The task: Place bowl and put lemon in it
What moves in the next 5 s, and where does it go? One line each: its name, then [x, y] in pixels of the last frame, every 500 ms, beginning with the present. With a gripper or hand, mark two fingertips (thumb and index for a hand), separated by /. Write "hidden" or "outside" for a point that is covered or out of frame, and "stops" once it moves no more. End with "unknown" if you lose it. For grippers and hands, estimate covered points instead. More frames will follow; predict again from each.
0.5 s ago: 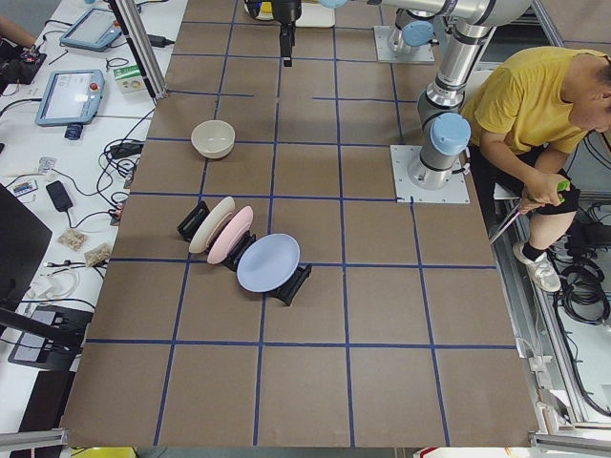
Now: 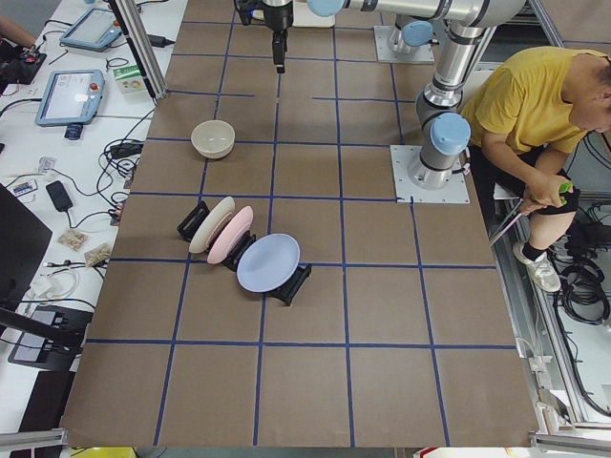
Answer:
cream bowl: [213, 139] [213, 139] [213, 139] [213, 139] [215, 135] [220, 126] [225, 117] [239, 107] [255, 97] [270, 88] [271, 88]
yellow lemon: hidden hidden [266, 6] [266, 6] [267, 5] [267, 3] [268, 1] [269, 2] [269, 3] [269, 5] [268, 28]
right gripper: [281, 73]/[280, 66] [249, 111]/[246, 103] [219, 145]/[215, 138] [213, 158]/[209, 149] [213, 160]/[209, 151] [219, 148]/[216, 141] [226, 136]/[222, 130] [240, 125]/[237, 119] [258, 113]/[256, 107] [274, 101]/[273, 96] [277, 89]/[277, 83]
left gripper: outside outside outside outside outside outside outside outside outside [269, 8]/[269, 2] [268, 31]/[268, 24]

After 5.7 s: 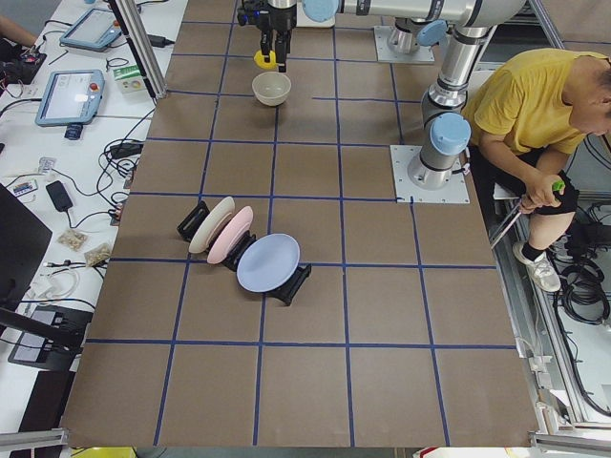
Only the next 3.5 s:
yellow lemon: [265, 59] [269, 74] [272, 88] stops
left gripper: [266, 63]/[265, 55] [269, 78]/[268, 70] [272, 90]/[271, 82] [269, 78]/[269, 69] [267, 65]/[267, 57] [264, 51]/[264, 43] [261, 34]/[261, 27] [260, 25]/[260, 18]
hand on the right: [559, 184]/[556, 203] [555, 178]/[550, 196] [552, 171]/[546, 189] [561, 161]/[556, 177] [570, 150]/[565, 165] [572, 151]/[568, 167] [564, 169]/[560, 188] [559, 178]/[556, 198]
hand on the left: [523, 203]/[522, 214] [524, 202]/[525, 212] [524, 202]/[527, 211] [527, 204]/[530, 216] [530, 207]/[532, 220] [525, 208]/[526, 222] [509, 209]/[508, 222] [501, 209]/[498, 222]

